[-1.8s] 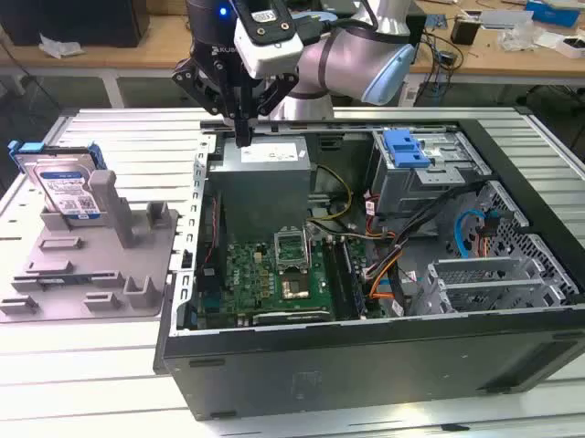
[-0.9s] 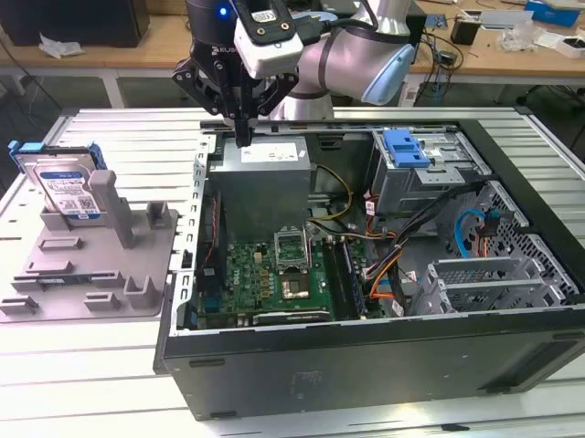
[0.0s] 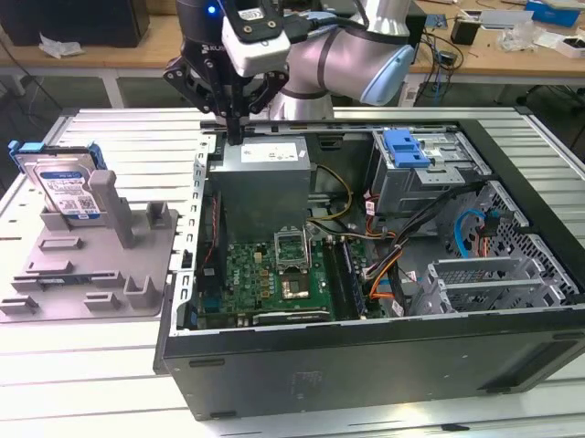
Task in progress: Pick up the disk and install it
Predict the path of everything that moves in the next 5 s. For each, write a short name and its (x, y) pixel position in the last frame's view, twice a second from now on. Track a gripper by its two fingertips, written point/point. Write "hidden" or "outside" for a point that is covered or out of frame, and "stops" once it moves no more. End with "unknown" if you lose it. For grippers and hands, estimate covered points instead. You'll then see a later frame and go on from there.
gripper: (246, 146)/(245, 146) (223, 139)/(222, 139) (204, 136)/(203, 136) (185, 136)/(185, 136) (166, 134)/(166, 134) (145, 132)/(145, 132) (129, 130)/(128, 130) (113, 128)/(113, 128) (99, 126)/(99, 126) (86, 125)/(85, 125) (72, 123)/(71, 123)

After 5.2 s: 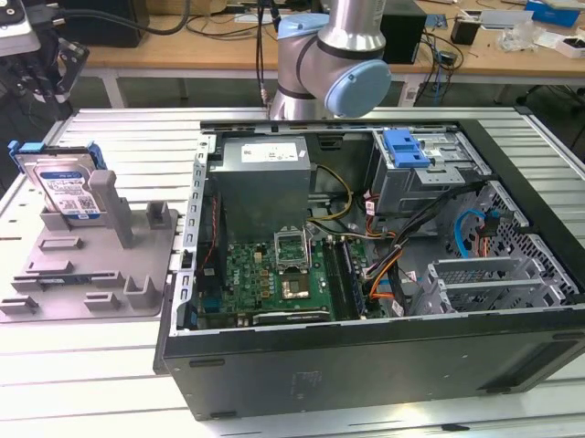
gripper: (70, 123)/(70, 123) (70, 123)/(70, 123) (70, 123)/(70, 123) (70, 123)/(70, 123) (70, 123)/(69, 123) (70, 123)/(69, 123) (66, 123)/(66, 123) (65, 123)/(65, 123) (67, 123)/(62, 123) (73, 121)/(53, 125) (75, 120)/(49, 126)

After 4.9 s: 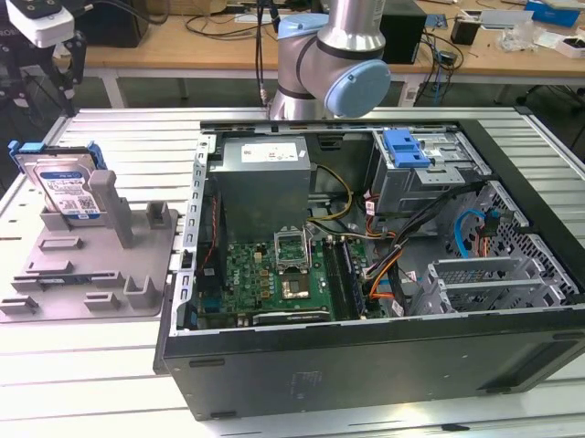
gripper: (75, 120)/(49, 126) (74, 119)/(49, 127) (73, 119)/(48, 128) (71, 119)/(48, 129) (69, 119)/(48, 130) (68, 119)/(48, 131) (66, 119)/(49, 132) stops

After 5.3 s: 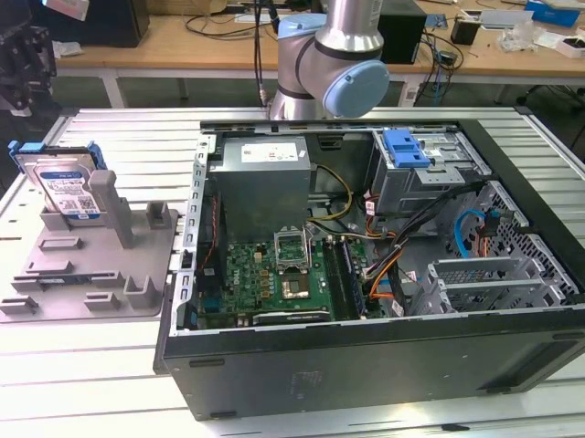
gripper: (54, 122)/(43, 136) (44, 123)/(32, 137) (41, 125)/(31, 139) (42, 128)/(33, 142) (43, 132)/(33, 146) (42, 135)/(33, 149) (41, 136)/(33, 151) (42, 136)/(32, 153) (43, 138)/(33, 155) (45, 140)/(35, 158) (46, 142)/(37, 160)

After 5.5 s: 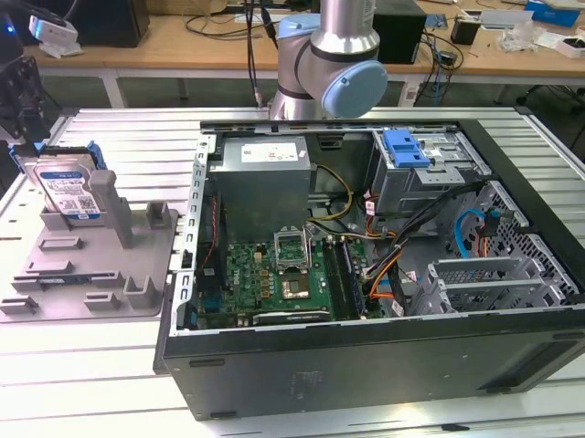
gripper: (48, 144)/(38, 161) (48, 145)/(39, 163) (48, 146)/(38, 164) (48, 146)/(39, 164) (49, 148)/(40, 165) (50, 149)/(40, 167) (50, 150)/(41, 168) (51, 152)/(42, 169) stops

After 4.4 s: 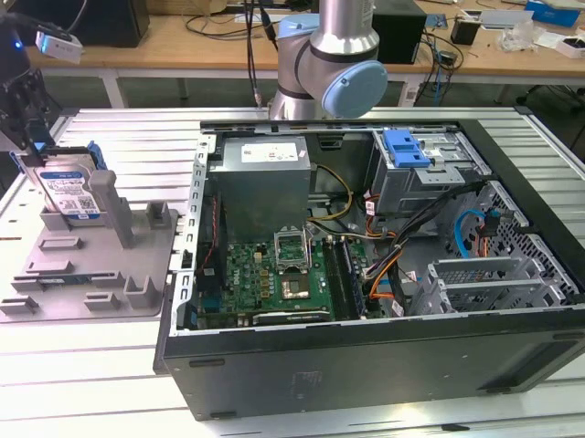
gripper: (53, 153)/(44, 171) (53, 154)/(44, 171) (53, 155)/(44, 173) (54, 156)/(45, 174) (52, 157)/(44, 174) (52, 160)/(45, 174) (53, 161)/(46, 175) stops

